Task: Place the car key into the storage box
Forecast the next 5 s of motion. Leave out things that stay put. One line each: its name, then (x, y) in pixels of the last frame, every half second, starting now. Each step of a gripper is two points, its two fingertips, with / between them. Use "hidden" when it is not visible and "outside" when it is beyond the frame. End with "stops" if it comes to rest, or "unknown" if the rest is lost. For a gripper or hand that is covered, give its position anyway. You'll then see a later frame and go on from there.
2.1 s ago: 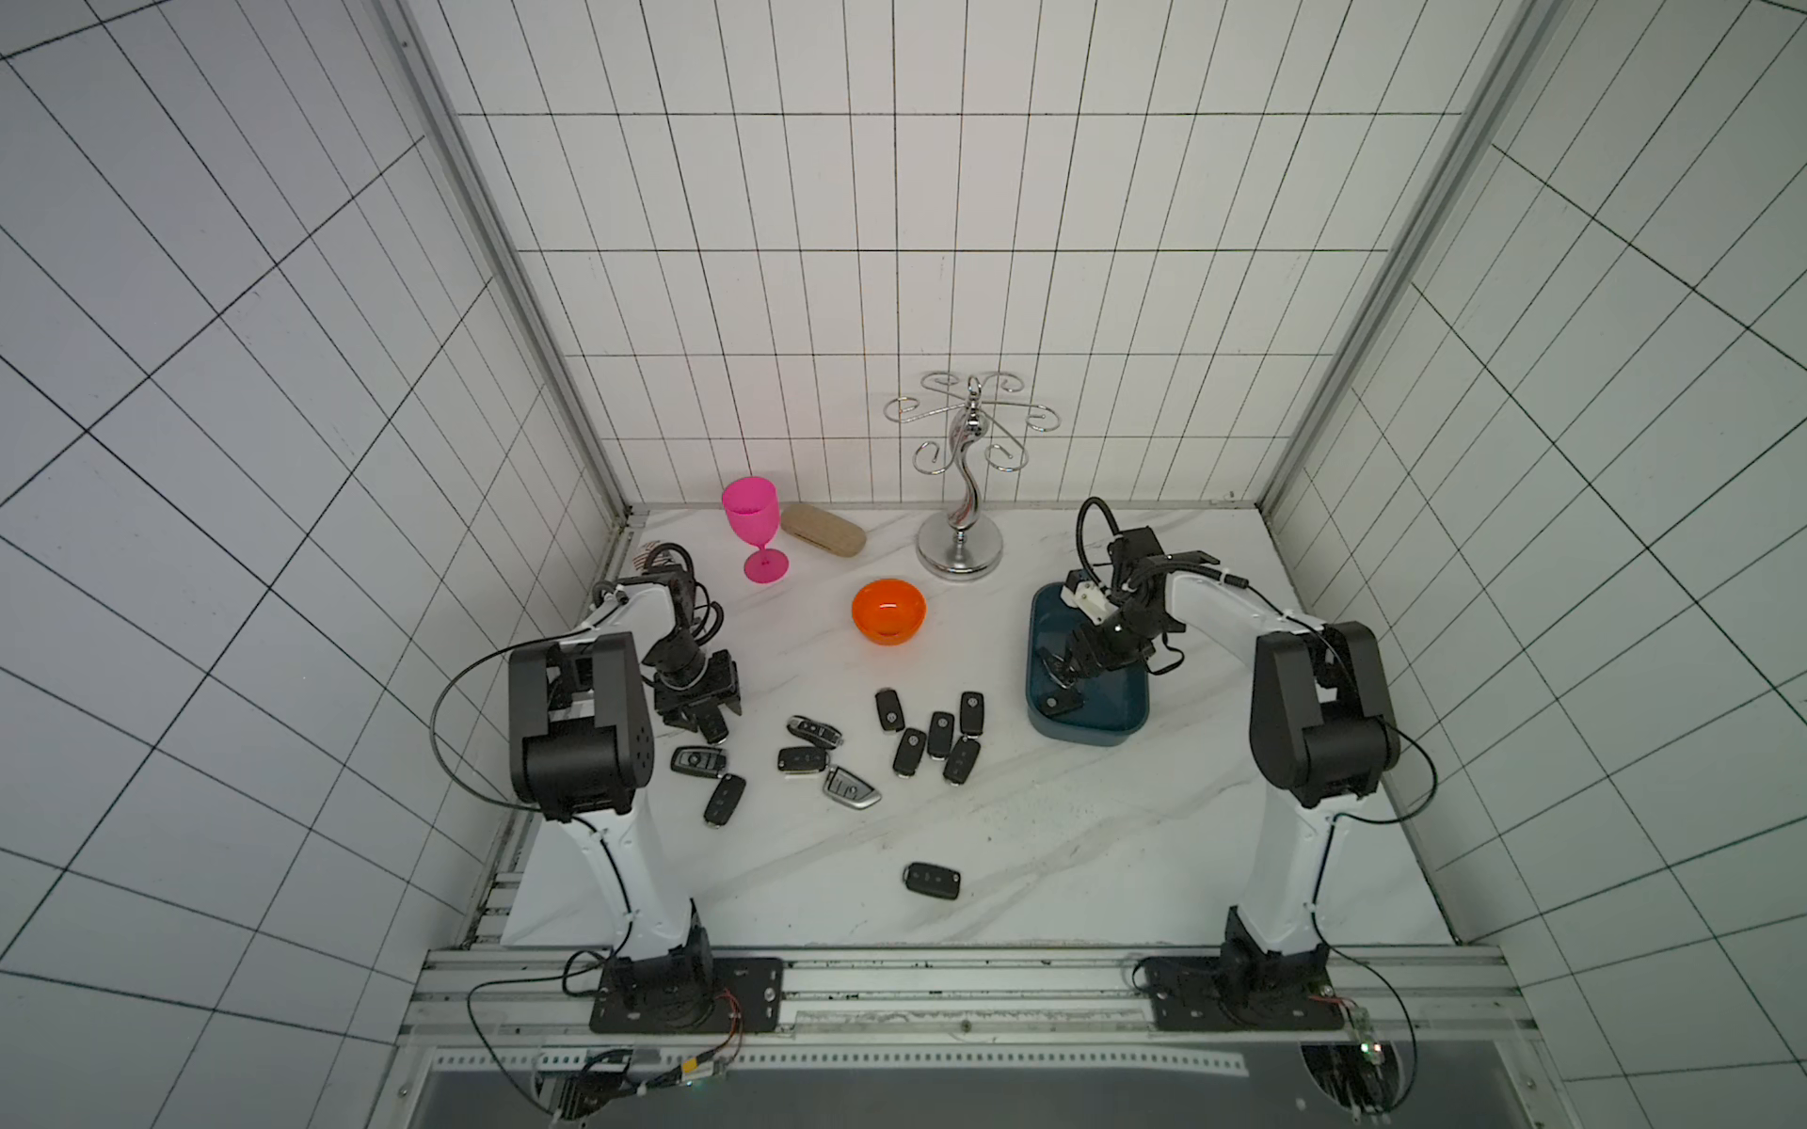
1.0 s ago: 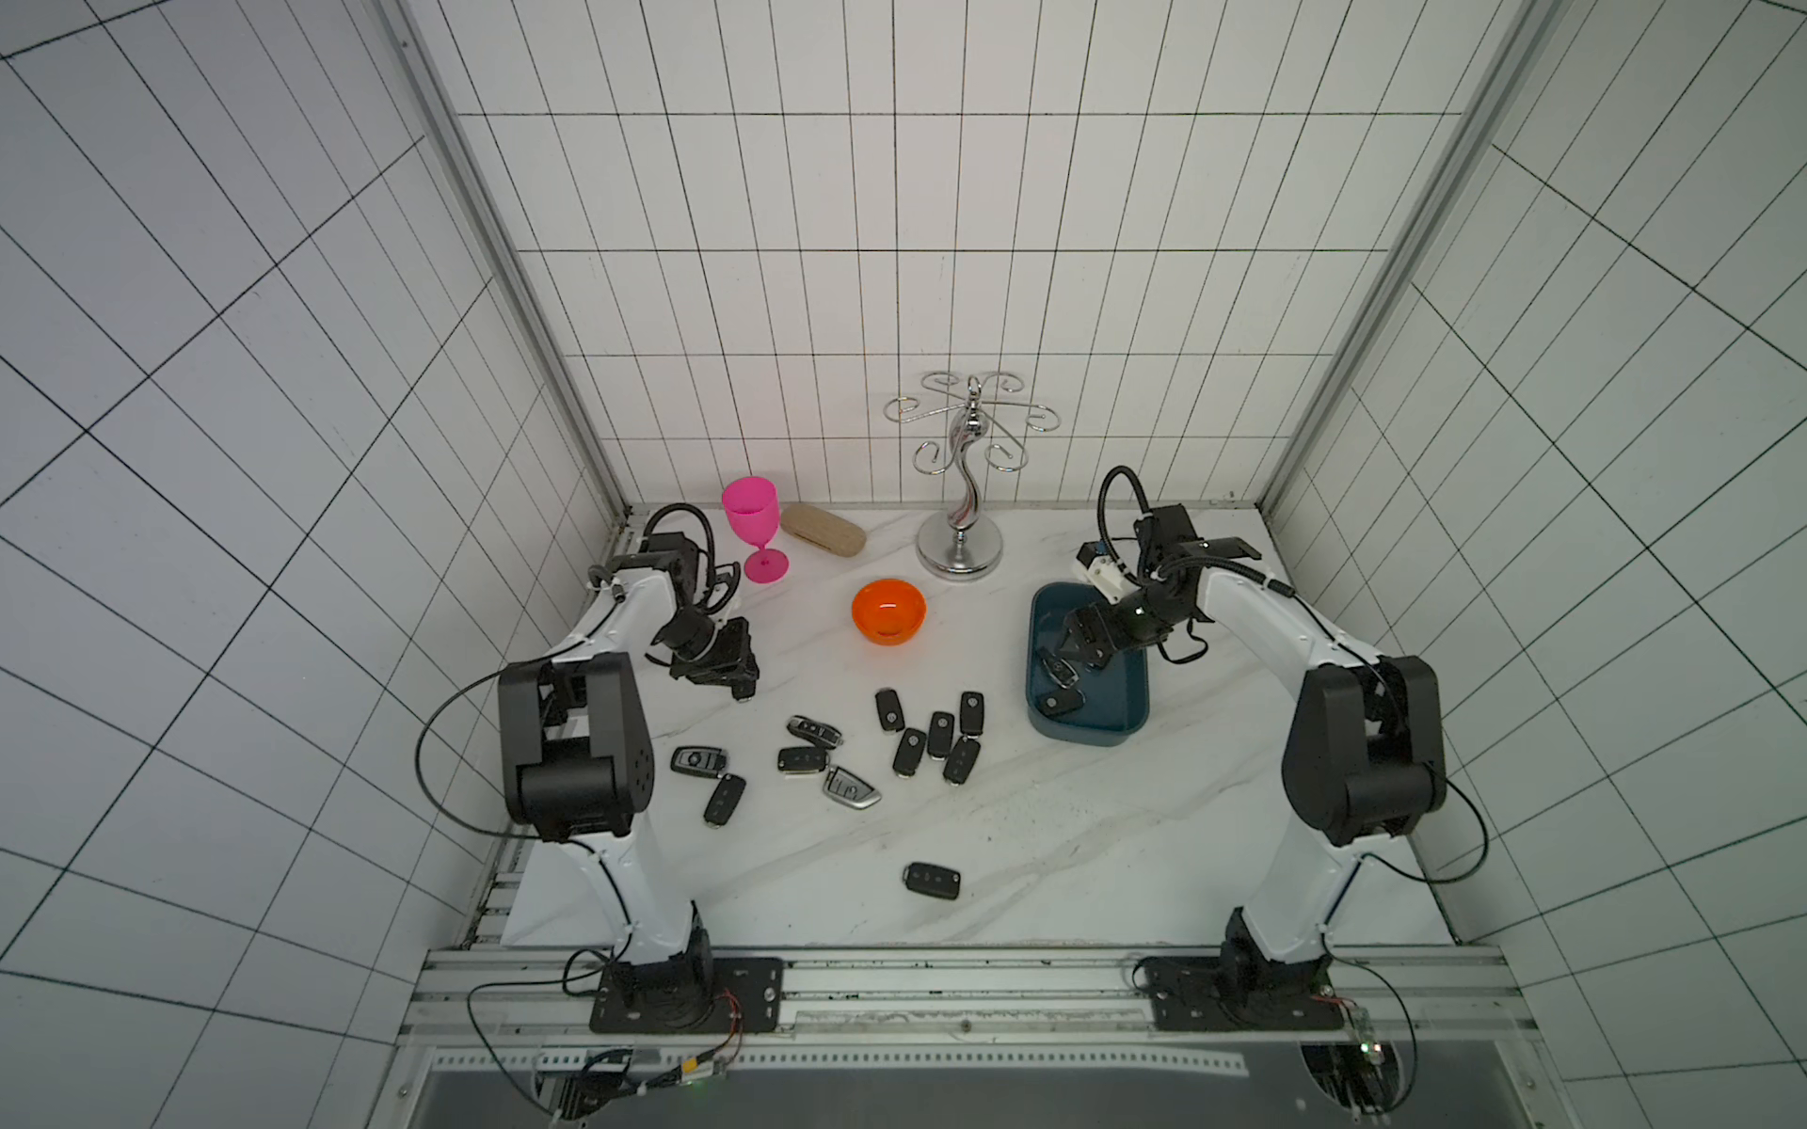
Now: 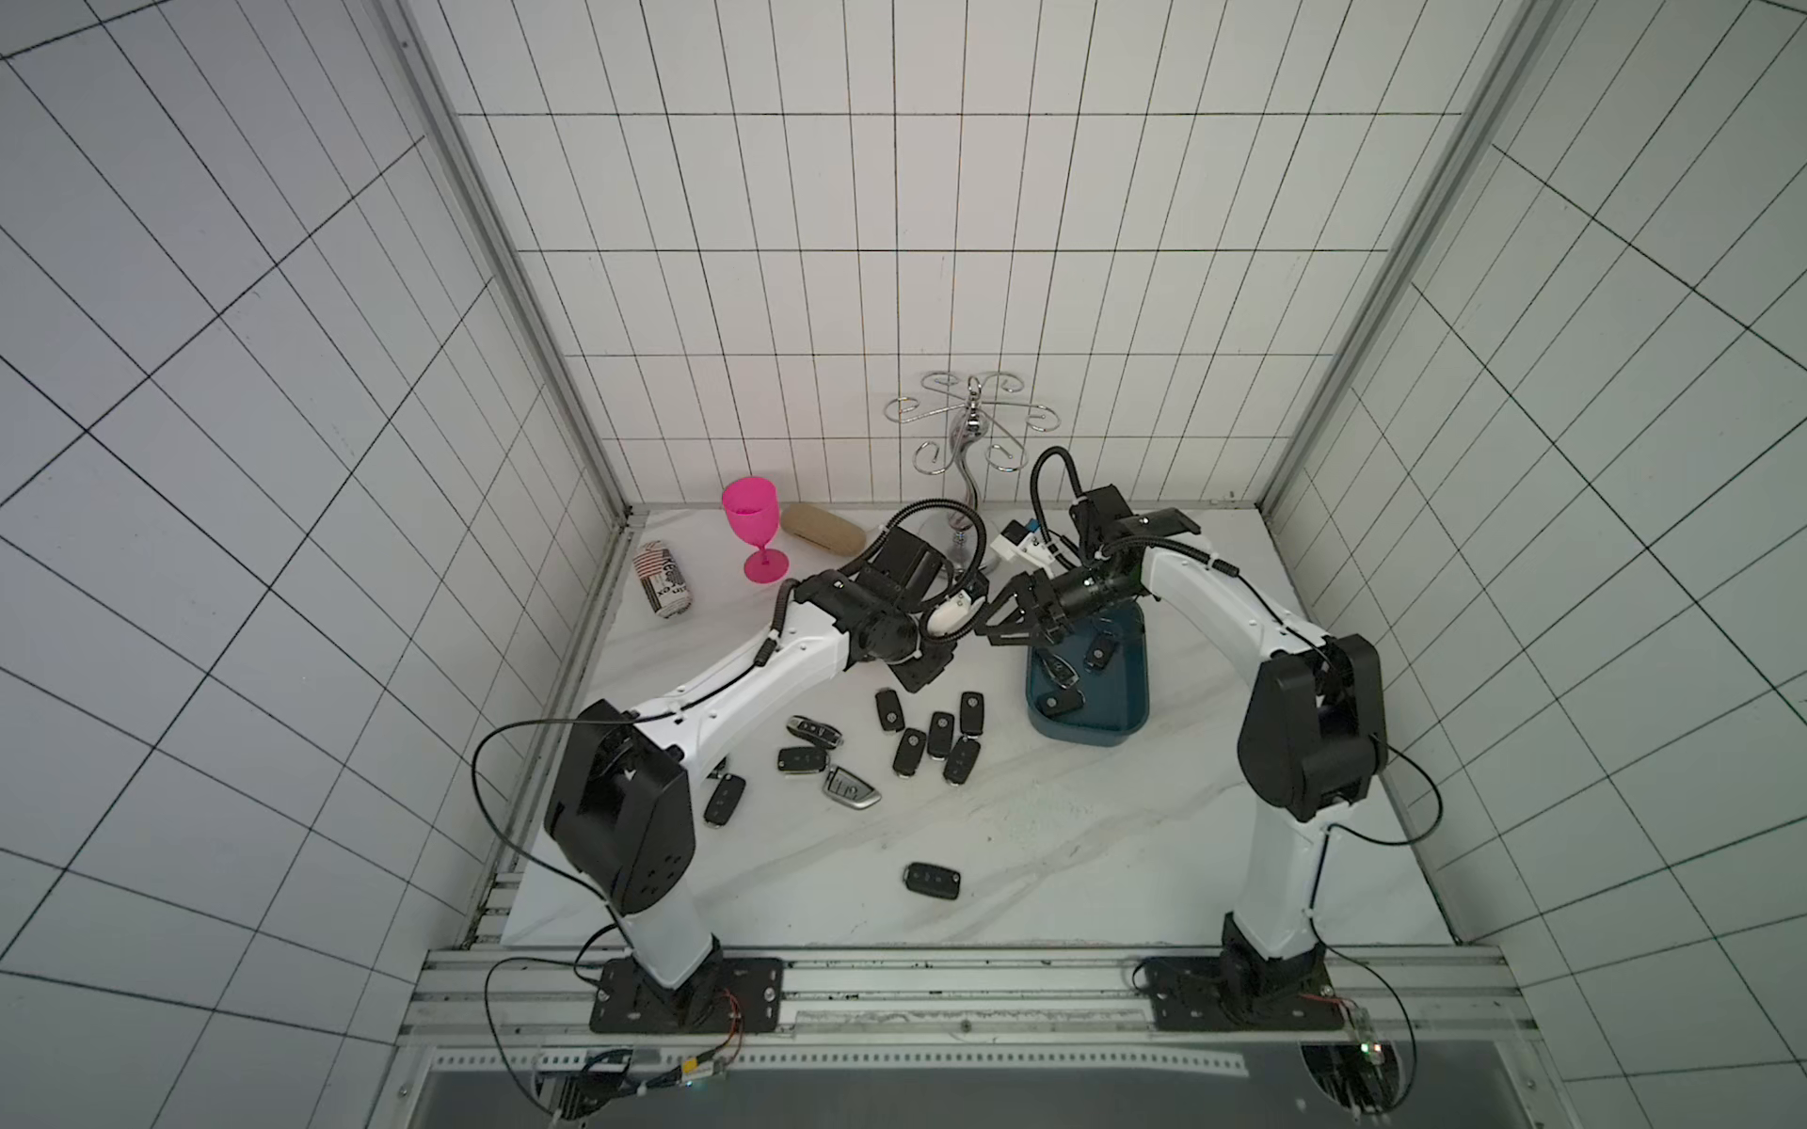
black car key: (935, 660) (965, 639) (984, 640) (1002, 638) (1025, 638) (1086, 660) (1080, 677) stops
robot's left gripper: (929, 647)/(942, 663) (958, 628)/(971, 644) (975, 636)/(988, 653) (972, 630)/(998, 665) (912, 606)/(952, 647) (740, 664)/(793, 675) (691, 697)/(748, 698) (677, 719)/(734, 717) (661, 719)/(714, 724) (680, 753)/(700, 796) (686, 734)/(692, 782)
robot's right gripper: (976, 629)/(991, 640) (973, 630)/(986, 639) (969, 638)/(979, 645) (969, 643)/(973, 646) (1024, 631)/(1031, 633) (1081, 653)/(1091, 653) (1074, 667)/(1095, 664) (1063, 669)/(1109, 662) (1061, 642)/(1113, 633) (1058, 631)/(1109, 625) (1058, 625)/(1112, 620)

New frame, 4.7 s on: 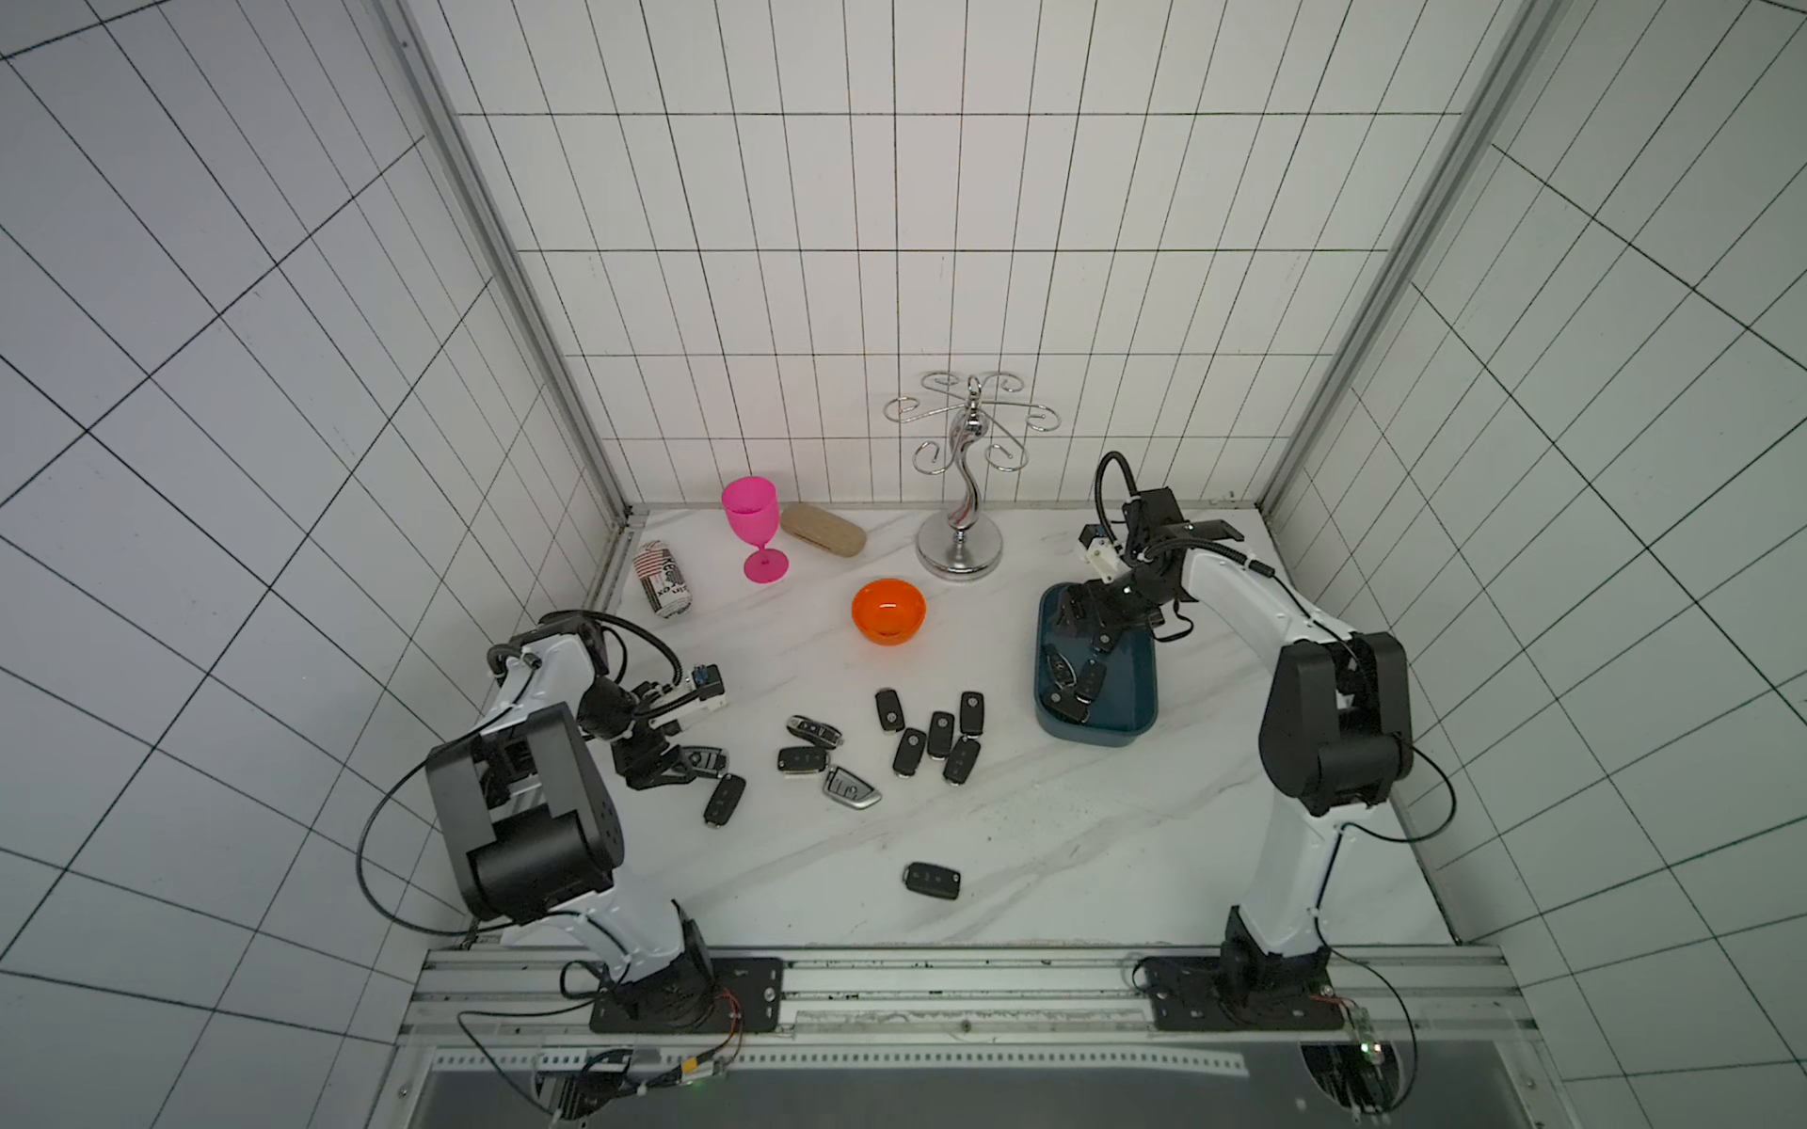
black and silver car key: (697, 759) (697, 759) (700, 759) (705, 747) (738, 664) (854, 647) (944, 637) (961, 621) (973, 613) (982, 612) (1034, 607)
robot's left gripper: (679, 737)/(690, 781) (693, 745)/(695, 795) (697, 741)/(698, 787) (694, 748)/(697, 767) (708, 659)/(714, 679) (886, 661)/(890, 683) (929, 639)/(936, 659) (937, 619)/(945, 638) (955, 617)/(962, 637) (958, 594)/(979, 651) (940, 580)/(970, 637)
robot's right gripper: (1057, 629)/(1109, 623) (1060, 623)/(1113, 618) (1065, 621)/(1118, 619) (1067, 618)/(1119, 617) (1058, 605)/(1106, 606) (1003, 585)/(1033, 594) (967, 589)/(989, 607) (956, 601)/(972, 615) (955, 610)/(962, 617) (956, 614)/(960, 618) (1016, 616)/(1023, 618)

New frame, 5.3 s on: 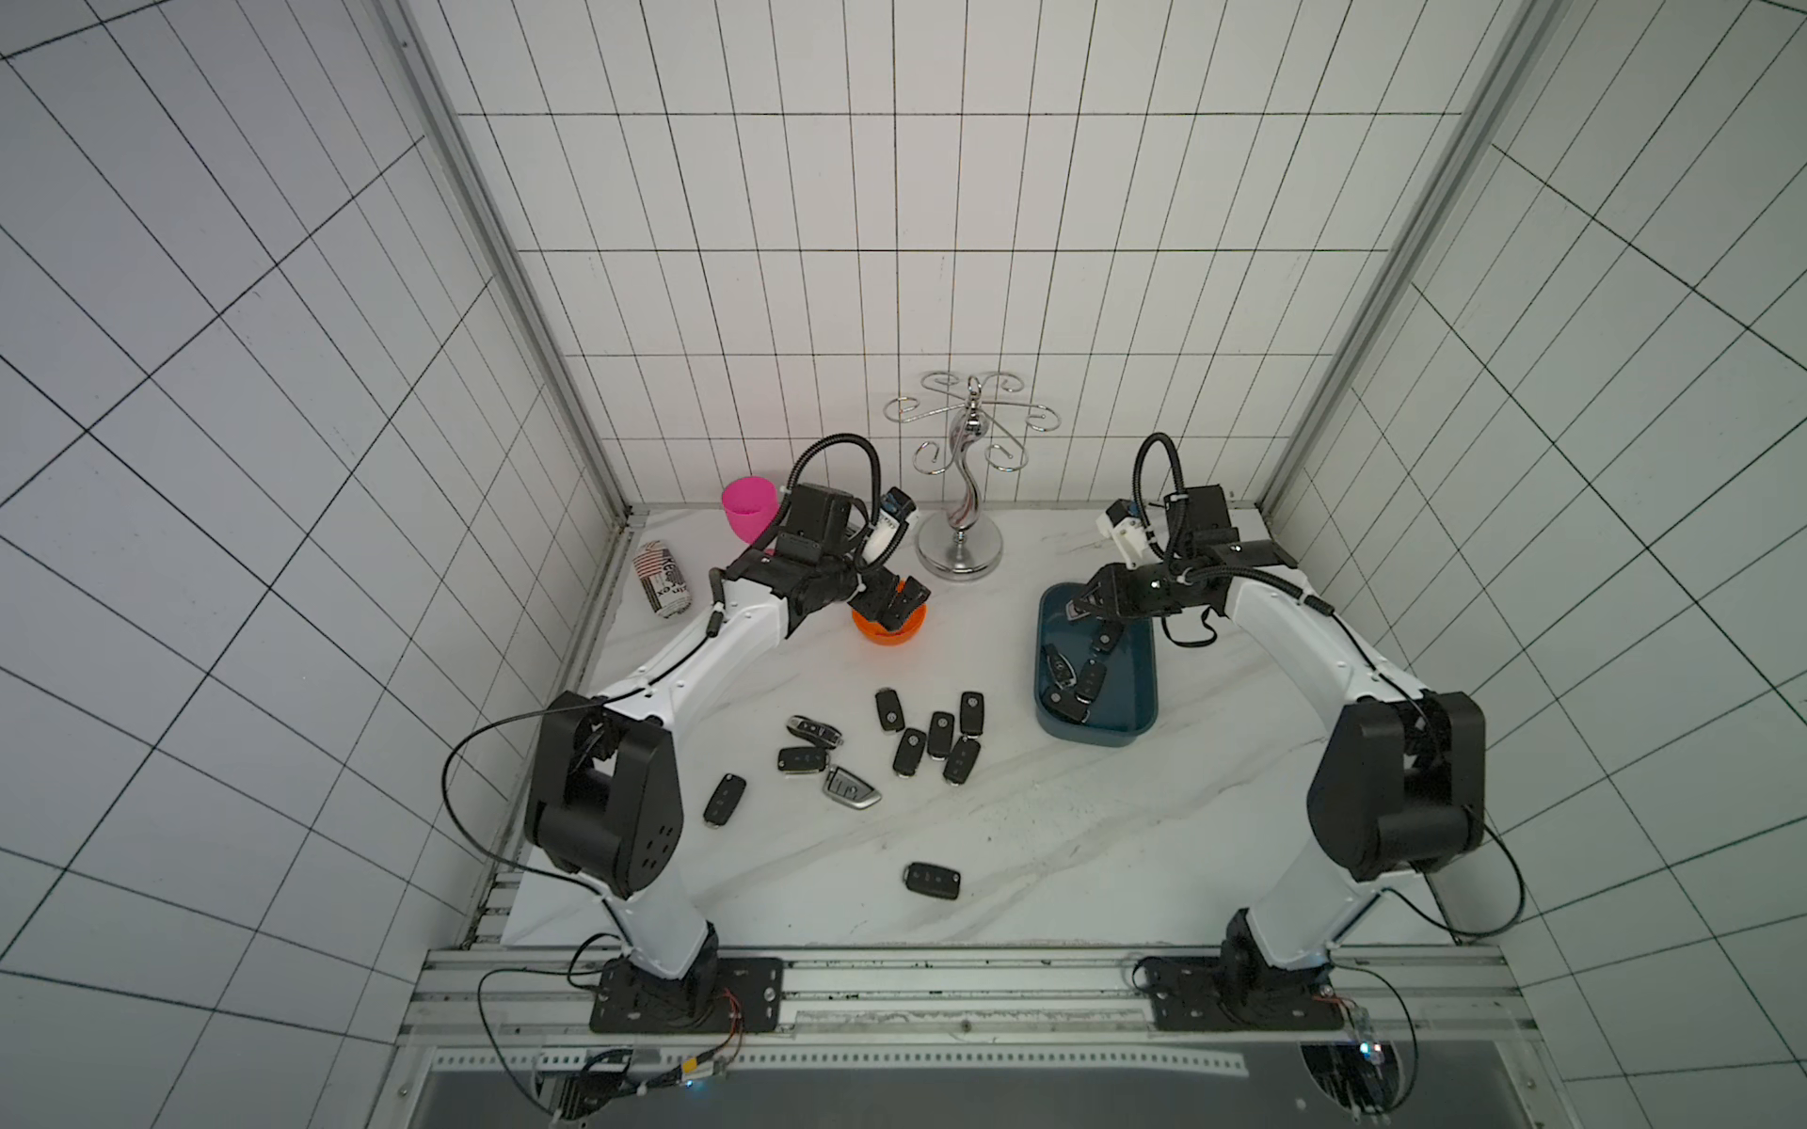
black and silver car key: (1090, 601) (1108, 632) (1094, 652) stops
black car key: (723, 799) (723, 799) (723, 799) (723, 799) (723, 799) (723, 799) (717, 790) (718, 762) (787, 691) (912, 677) (938, 675)
robot's left gripper: (875, 554)/(924, 593) (722, 597)/(783, 606) (698, 663)/(758, 680) (700, 701)/(755, 726) (694, 785)/(743, 823) (693, 799)/(744, 830) (692, 780)/(728, 799) (716, 770)/(732, 780) (806, 651)/(820, 669) (930, 637)/(942, 659) (920, 622)/(955, 674)
robot's right gripper: (1074, 602)/(1084, 602) (1094, 638)/(1105, 637) (1082, 651)/(1099, 649) (1066, 652)/(1109, 646) (1060, 646)/(1109, 637) (1060, 627)/(1114, 617) (1070, 603)/(1127, 590) (1045, 654)/(1083, 639) (1012, 667)/(1031, 666) (972, 660)/(1000, 660) (970, 649)/(1004, 647)

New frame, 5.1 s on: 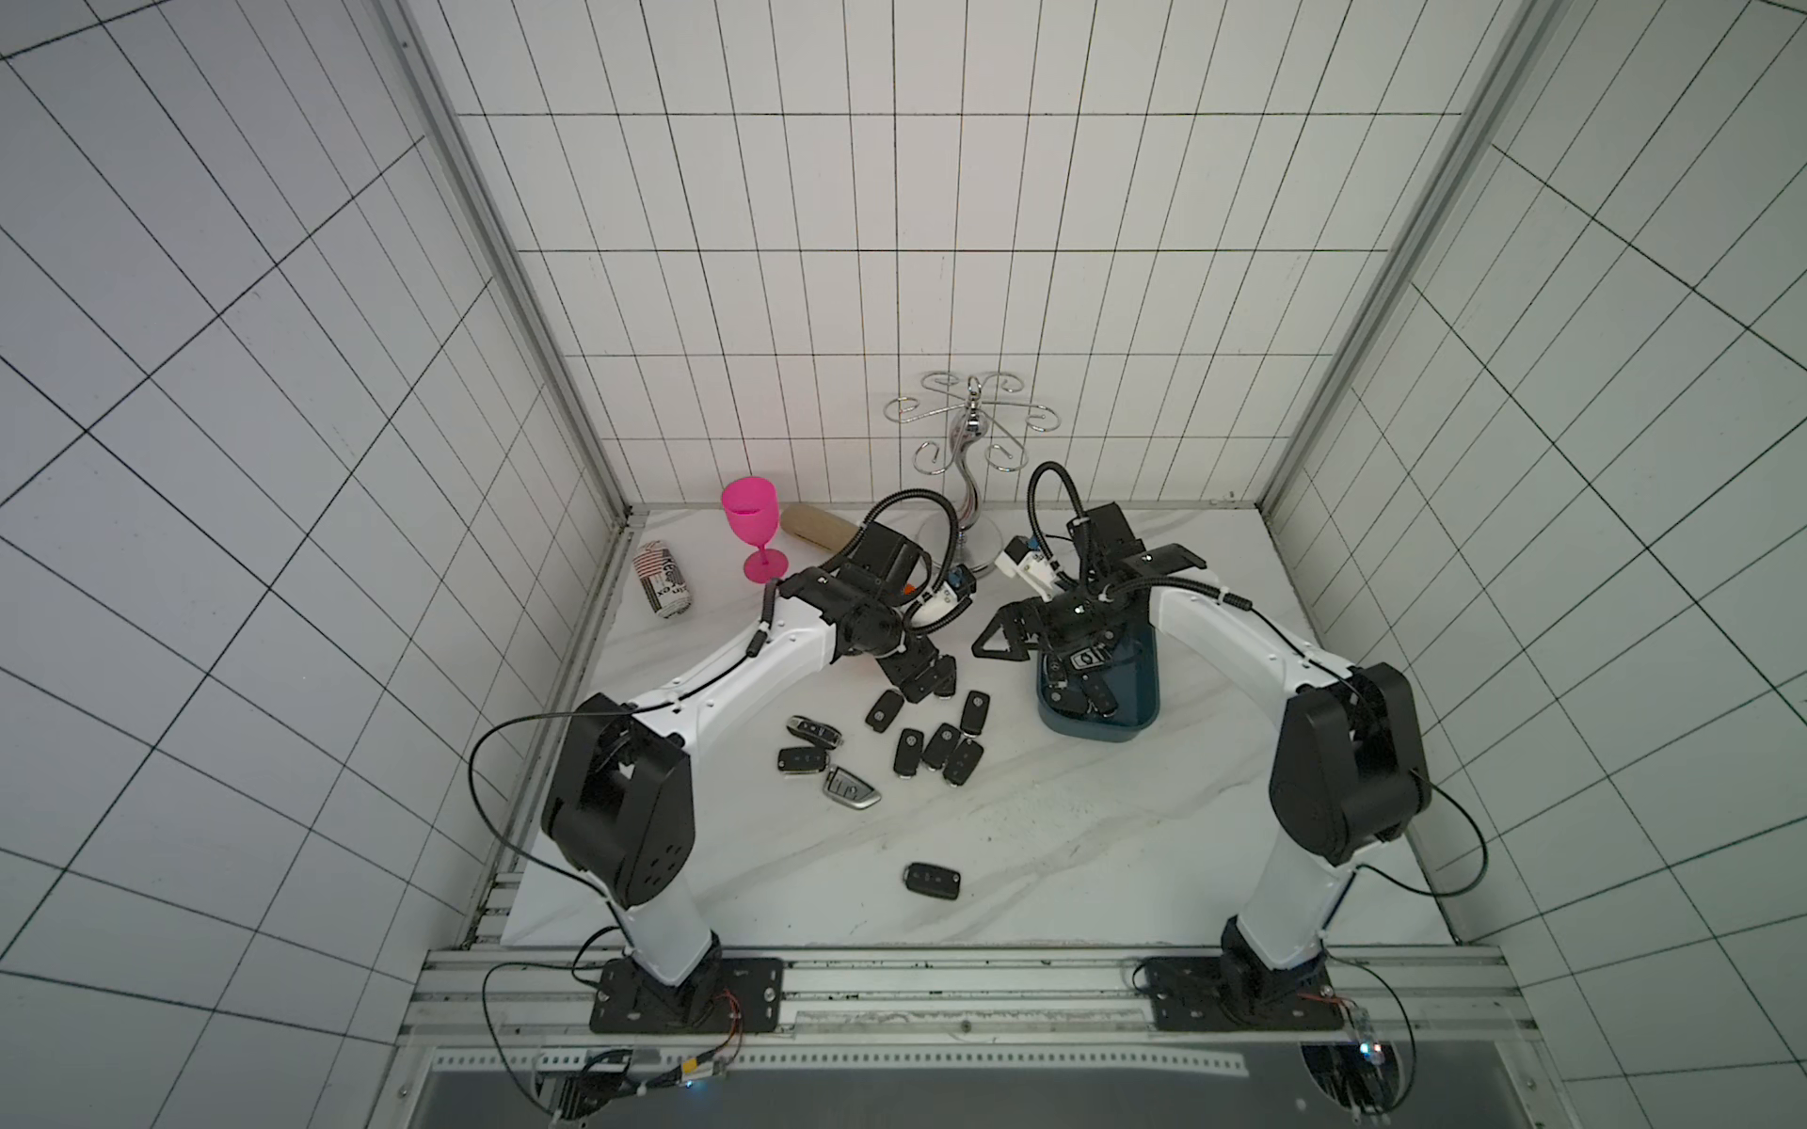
black car key: (943, 675) (943, 675) (943, 675) (943, 675) (943, 675) (943, 675) (945, 675) (950, 672) (968, 660) (1025, 647) (1080, 658)
robot's left gripper: (908, 625)/(947, 679) (917, 641)/(957, 681) (936, 616)/(981, 640) (928, 639)/(978, 655) (930, 647)/(974, 659) (932, 665)/(974, 677) (938, 674)/(969, 683) (948, 677)/(966, 682) (954, 642)/(972, 649) (1036, 621)/(1053, 633) (1091, 636)/(1106, 649)
robot's right gripper: (974, 651)/(1012, 644) (1034, 633)/(1086, 621) (1072, 623)/(1131, 607) (1075, 623)/(1133, 609) (1077, 624)/(1136, 610) (1081, 623)/(1138, 610) (1080, 625)/(1138, 612) (1080, 625)/(1138, 612) (1103, 616)/(1163, 608) (1149, 620)/(1214, 624) (1193, 621)/(1260, 632)

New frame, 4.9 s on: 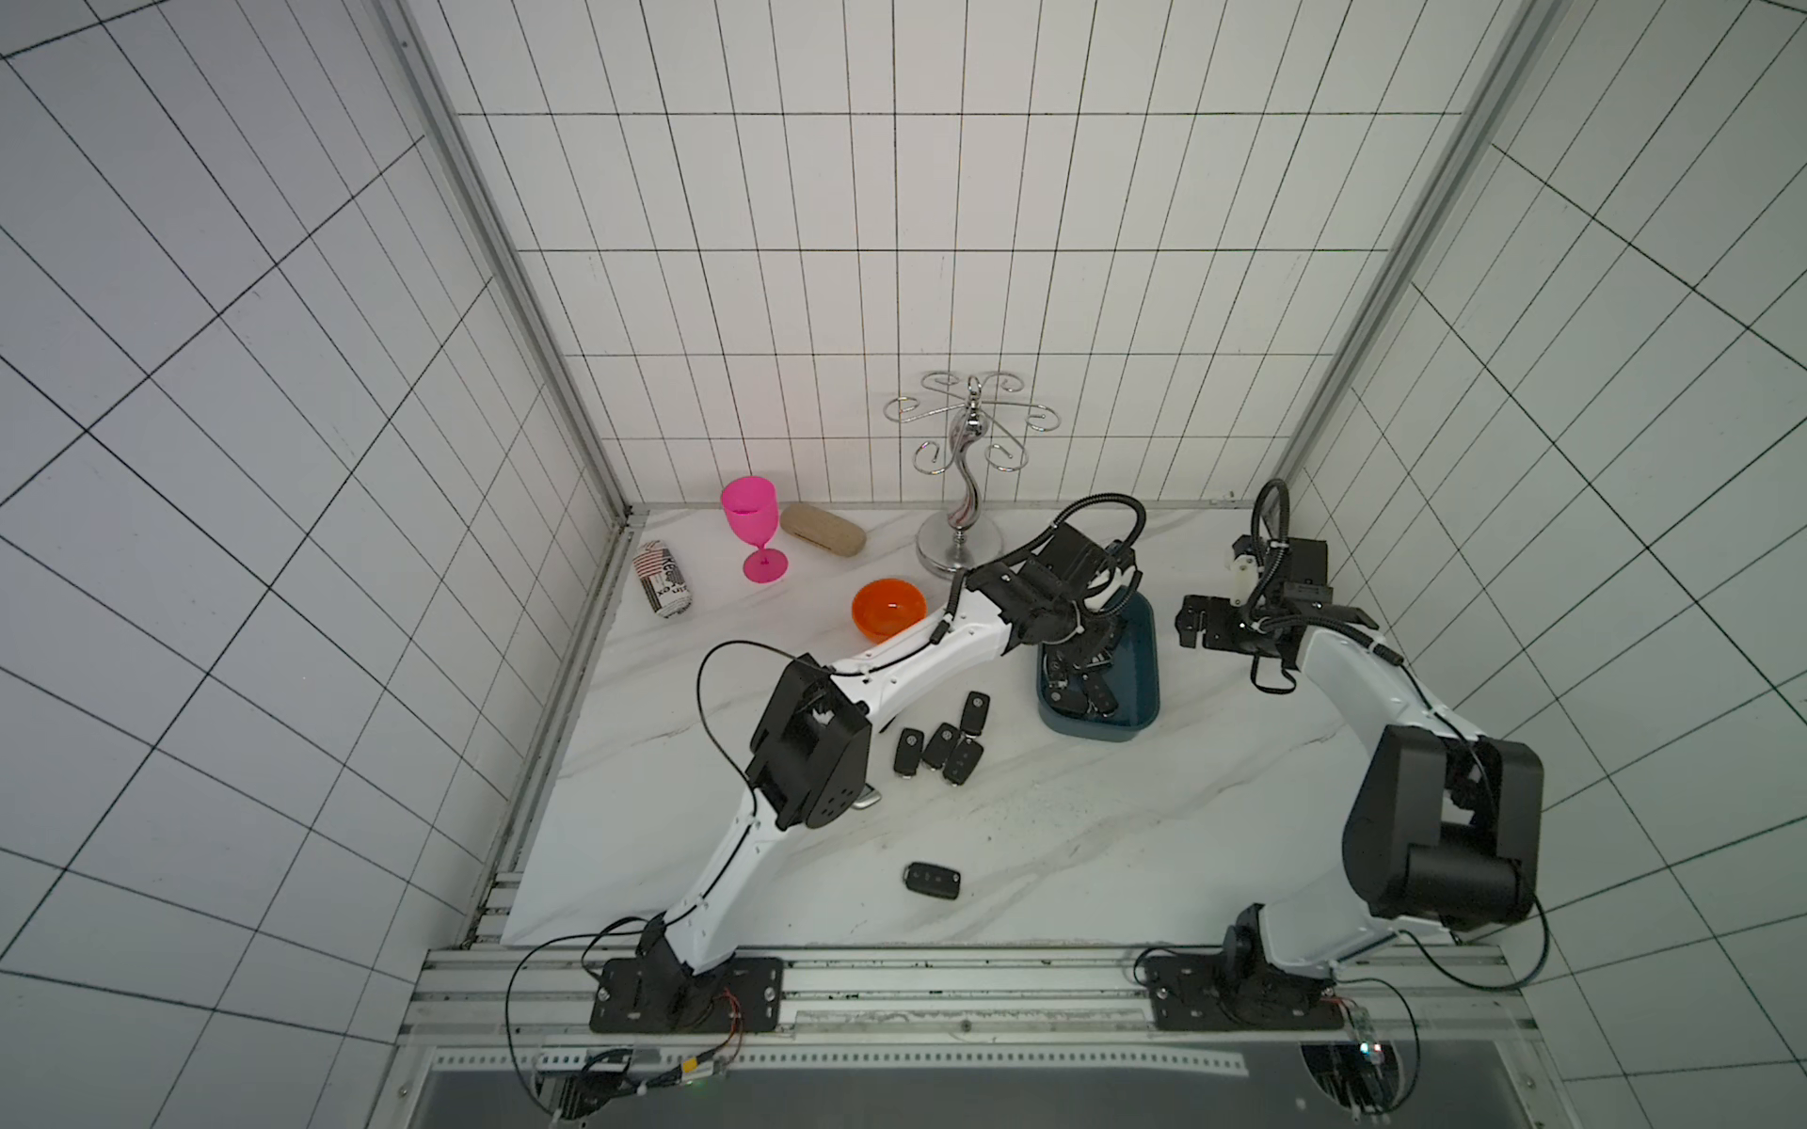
wide black car key: (932, 881) (932, 881) (932, 881) (932, 881) (932, 881) (932, 881) (932, 881) (932, 881) (936, 882) (953, 886) (968, 836)
robot's left gripper: (1092, 626)/(1107, 639) (1087, 662)/(1101, 674) (1084, 662)/(1106, 680) (1084, 650)/(1113, 674) (884, 527)/(920, 547) (832, 714)/(850, 753) (900, 811)/(895, 867) (930, 838)/(917, 904) (943, 836)/(930, 899) (930, 864)/(919, 911) (936, 863)/(933, 887)
robot's right gripper: (1180, 622)/(1247, 630) (1207, 623)/(1274, 638) (1184, 607)/(1240, 620) (1193, 610)/(1249, 626) (1118, 620)/(1174, 615) (1034, 700)/(1081, 663) (980, 701)/(1017, 659) (965, 682)/(1004, 642) (960, 678)/(999, 640) (964, 670)/(1004, 636) (992, 639)/(1036, 610)

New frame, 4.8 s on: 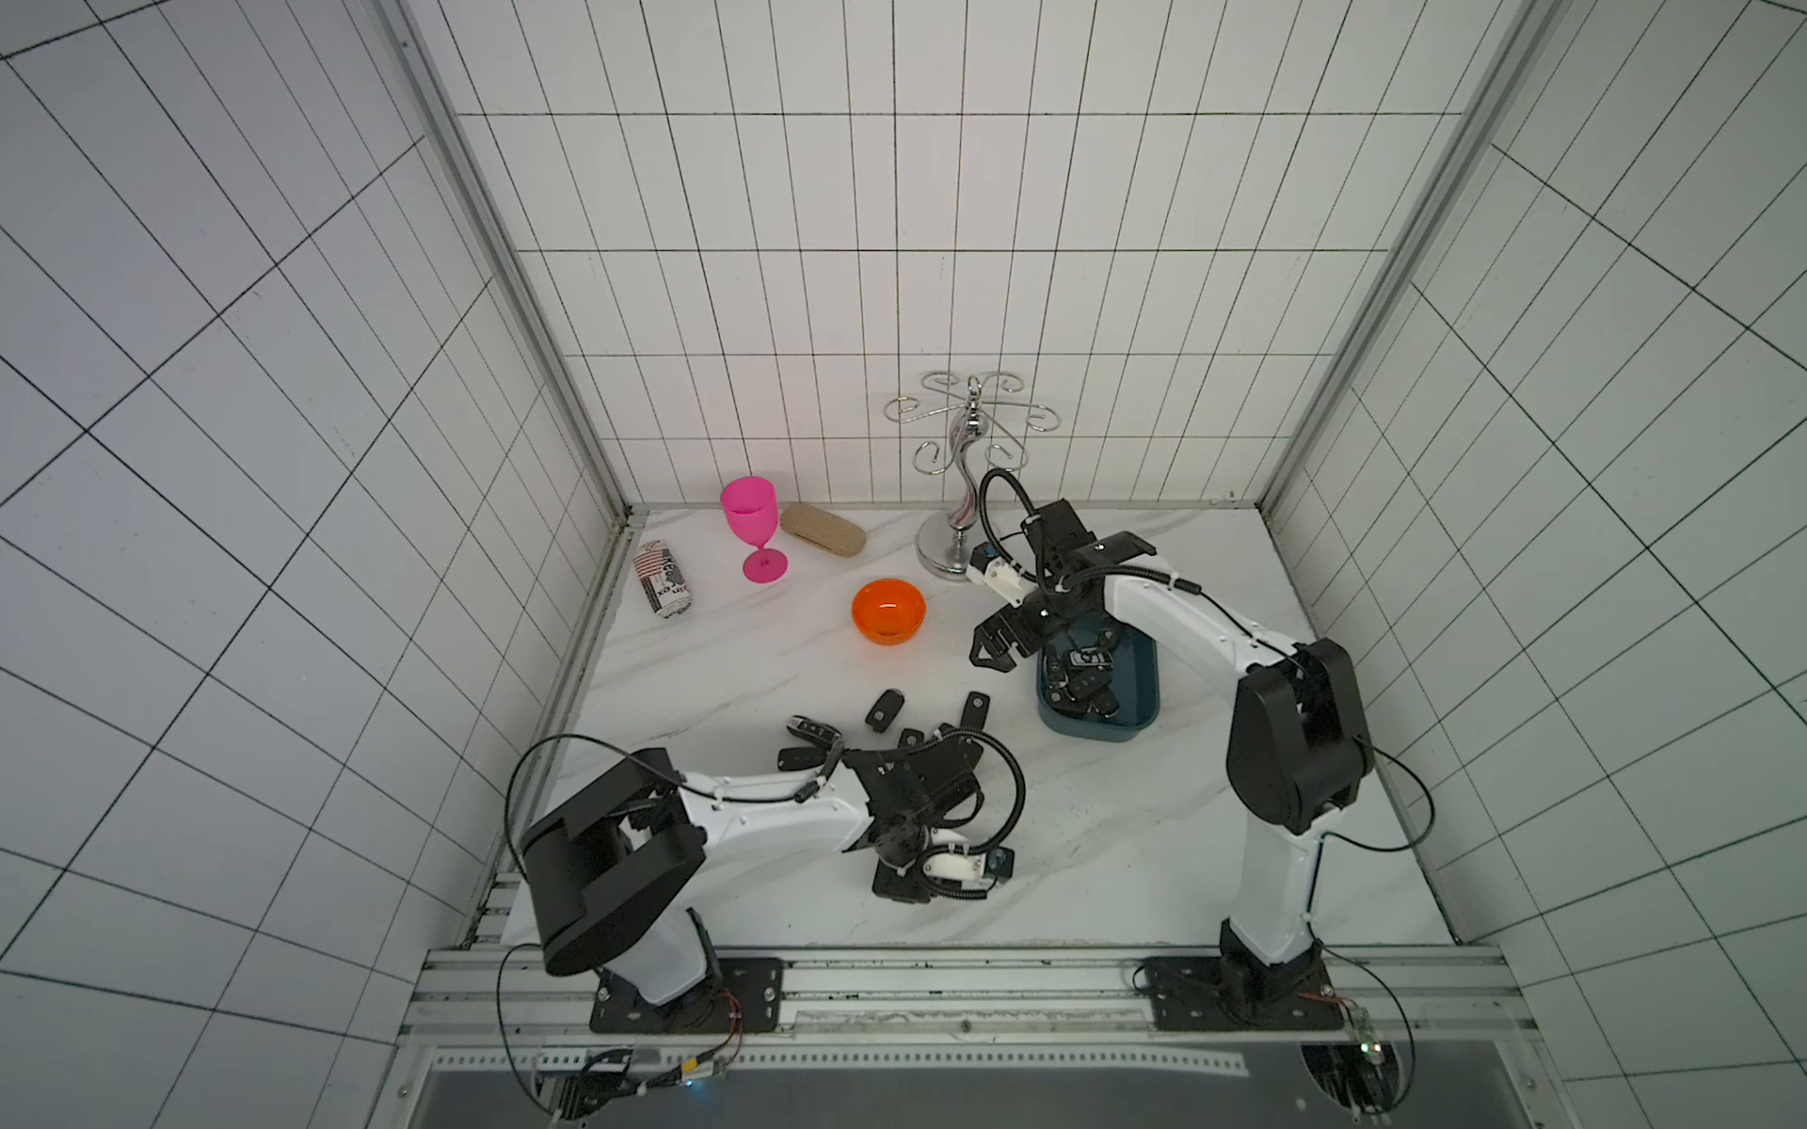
wide black car key: (957, 883) (985, 765) (1019, 658) (1026, 639) (1029, 629) (1039, 621) (1042, 621) (1053, 618) (1100, 612) stops
robot's left gripper: (934, 867)/(929, 893) (971, 759)/(973, 782) (1012, 648)/(1020, 668) (1024, 628)/(1033, 647) (1023, 608)/(1033, 628) (1036, 603)/(1045, 623) (1035, 603)/(1045, 623) (1030, 574)/(1061, 626) (956, 547)/(1002, 600) (752, 593)/(812, 613) (733, 679)/(790, 704)
robot's right gripper: (974, 659)/(1017, 628) (1053, 582)/(1097, 573) (1049, 592)/(1082, 596) (1058, 572)/(1092, 582) (1054, 577)/(1082, 592) (1033, 592)/(1049, 604) (1032, 599)/(1038, 602) (1039, 603)/(1044, 605) (1103, 591)/(1112, 593) (1087, 628)/(1096, 629) (1062, 644)/(1070, 645)

